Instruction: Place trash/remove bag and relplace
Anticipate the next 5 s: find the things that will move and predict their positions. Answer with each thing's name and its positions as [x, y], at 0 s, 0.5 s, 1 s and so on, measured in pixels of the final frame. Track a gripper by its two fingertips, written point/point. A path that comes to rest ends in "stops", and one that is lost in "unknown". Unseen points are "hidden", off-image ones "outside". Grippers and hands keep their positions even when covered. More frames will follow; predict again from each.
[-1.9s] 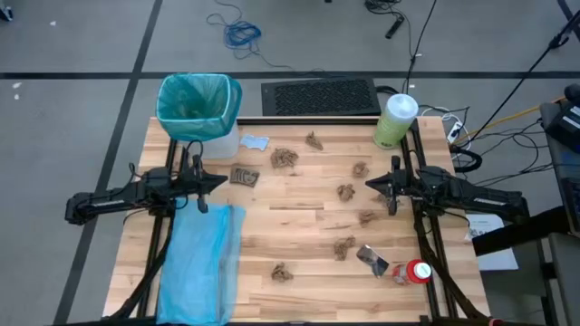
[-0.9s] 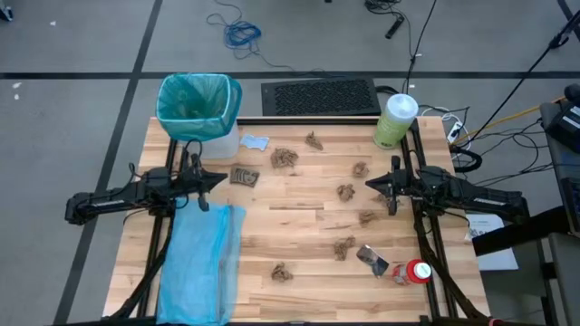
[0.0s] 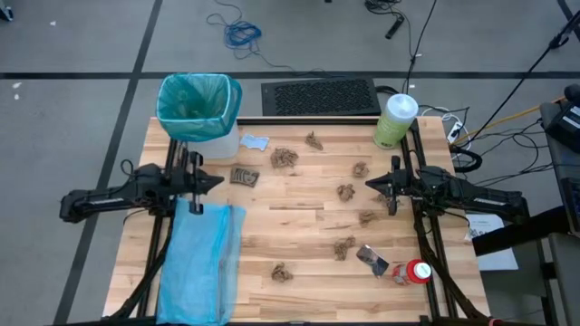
dark printed wrapper: [245, 177] [245, 177] [245, 177] hidden hidden hidden [248, 168] hidden hidden [268, 175] hidden
folded blue trash bag: [201, 263] [201, 263] [201, 263] [202, 260] [204, 257] [205, 254] [205, 253] [206, 250] stops
robot's left gripper: [228, 182]/[228, 182] [245, 178]/[245, 178] [246, 177]/[247, 182] [242, 176]/[242, 181] [244, 170]/[244, 174] [256, 168]/[257, 169] [247, 169]/[247, 175] [246, 167]/[246, 170] [252, 167]/[252, 167] [270, 156]/[270, 156] [274, 180]/[275, 184]

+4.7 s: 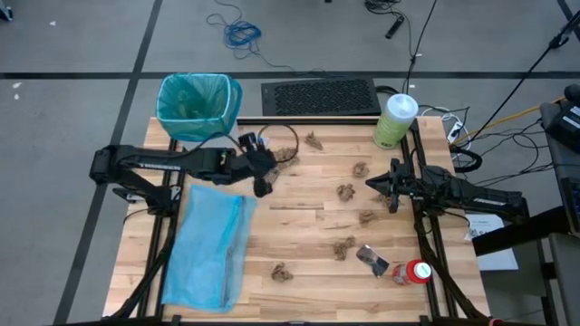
robot's left gripper: [273, 160]/[273, 160] [273, 186]/[275, 193] [264, 181]/[266, 190] [267, 180]/[267, 181] [274, 157]/[274, 158] [252, 124]/[252, 124] [280, 169]/[283, 177] [274, 166]/[280, 174] [271, 166]/[276, 173] [277, 165]/[277, 166] [240, 101]/[240, 101]

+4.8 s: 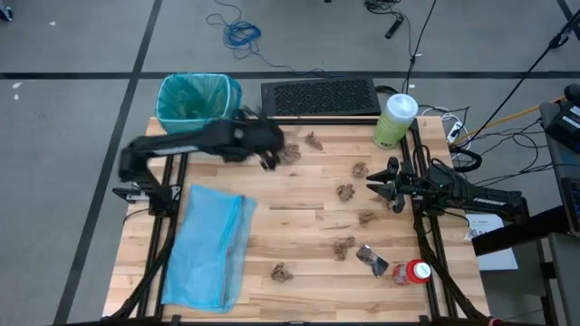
pale blue wrapper: hidden [255, 142] [255, 142] [255, 142] hidden hidden hidden hidden hidden hidden [259, 98]
robot's left gripper: [263, 127]/[263, 127] [220, 88]/[220, 88] [218, 84]/[225, 92] [209, 74]/[217, 81] [256, 111]/[256, 111] [268, 146]/[268, 146] [258, 146]/[259, 148] [262, 146]/[264, 153] [260, 142]/[260, 144] [263, 137]/[263, 137] [270, 122]/[270, 122]
robot's right gripper: [366, 185]/[366, 179] [366, 185]/[366, 179] [366, 185]/[366, 178] [358, 176]/[360, 169] [338, 153]/[340, 147] [339, 146]/[342, 139] [338, 144]/[341, 137] stops

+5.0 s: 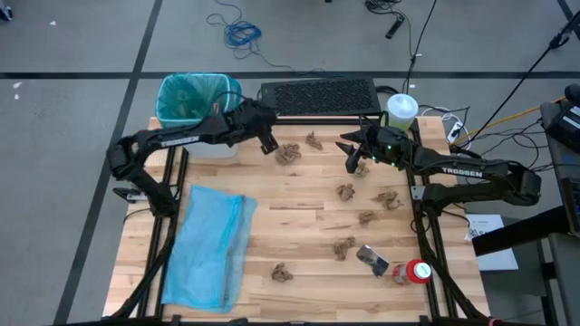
white bin with teal liner: [199, 115] [199, 115] [200, 115] [204, 117] [223, 124] [239, 123] [252, 123] [259, 125] stops
dark printed wrapper: [217, 109] hidden hidden hidden hidden hidden hidden hidden hidden [280, 125] [280, 125]
pale blue wrapper: [259, 98] [237, 72] hidden hidden [237, 121] hidden hidden hidden hidden [274, 121] [274, 121]
large crumpled brown paper: [287, 154] [287, 154] [287, 154] [287, 154] [287, 154] [289, 154] [295, 156] [301, 157] stops
robot's left gripper: [270, 122]/[270, 122] [234, 78]/[234, 78] [208, 92]/[208, 92] [229, 109]/[229, 109] [254, 109]/[254, 109] [274, 116]/[274, 116] [280, 120]/[280, 120] [289, 118]/[289, 119] [287, 112]/[289, 119] [278, 98]/[280, 107] [256, 90]/[257, 90]
robot's right gripper: [336, 142]/[340, 136] [334, 142]/[337, 136] [333, 143]/[337, 137] [333, 144]/[337, 138] [332, 147]/[336, 140] [331, 149]/[334, 143] [331, 149]/[333, 143] [331, 149]/[333, 143] [330, 150]/[334, 142] [328, 154]/[333, 143] [320, 158]/[326, 148]

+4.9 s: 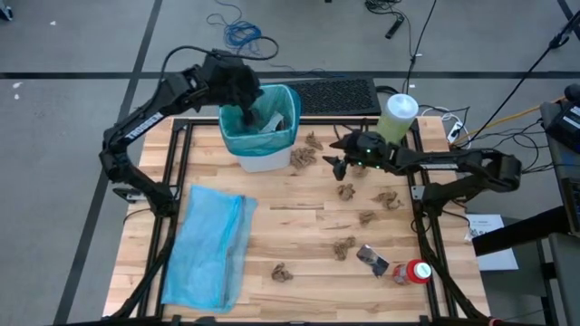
large crumpled brown paper: [303, 158] [303, 158] [304, 155] [308, 158] [315, 158] [319, 154] [305, 131] [290, 108] [279, 96] [271, 100] [264, 104]
robot's left gripper: [260, 92]/[260, 92] [256, 97]/[256, 97] [255, 106]/[255, 106] [254, 104]/[254, 104] [252, 101]/[252, 101] [247, 102]/[247, 102] [247, 103]/[247, 103] [247, 103]/[247, 103] [247, 102]/[247, 102] [247, 103]/[247, 103] [249, 107]/[249, 107]
robot's right gripper: [322, 157]/[328, 146] [310, 160]/[316, 150] [306, 159]/[311, 152] [312, 164]/[312, 164] [323, 167]/[323, 167] [327, 162]/[327, 162] [316, 149]/[316, 149] [298, 109]/[298, 109] [281, 100]/[281, 100] [269, 107]/[270, 102] [267, 114]/[270, 98]

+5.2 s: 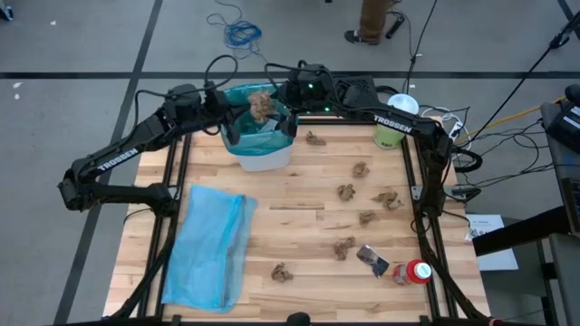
dark printed wrapper: hidden hidden hidden [279, 125] [279, 125] [278, 125] [278, 125] [277, 124] [278, 121] [283, 115] [285, 113]
pale blue wrapper: [273, 121] [273, 121] [273, 121] [274, 121] [274, 121] [274, 121] [274, 120] [273, 120] [274, 117] [277, 111] [279, 110]
large crumpled brown paper: [261, 106] [262, 111] [263, 117] [265, 122] [264, 122] [264, 122] [263, 122] [262, 121] [263, 119] [266, 114] [270, 114]
small crumpled brown paper: [314, 139] [314, 139] [314, 139] [314, 139] [314, 139] [314, 138] [316, 134] [322, 117] [324, 96] [314, 92] [282, 87]
robot's left gripper: [249, 105]/[249, 105] [240, 93]/[244, 99] [235, 95]/[239, 102] [235, 96]/[239, 102] [235, 95]/[239, 102] [235, 96]/[239, 103] [235, 97]/[239, 103] [220, 93]/[224, 97] [222, 104]/[222, 104] [247, 109]/[247, 109] [247, 100]/[247, 100]
robot's right gripper: [267, 115]/[271, 97] [268, 115]/[272, 98] [302, 100]/[308, 82] [321, 129]/[325, 115] [314, 142]/[318, 129] [312, 145]/[318, 134] [316, 144]/[318, 140] [323, 127]/[323, 127] [328, 100]/[328, 100] [316, 99]/[316, 99] [282, 91]/[282, 91]

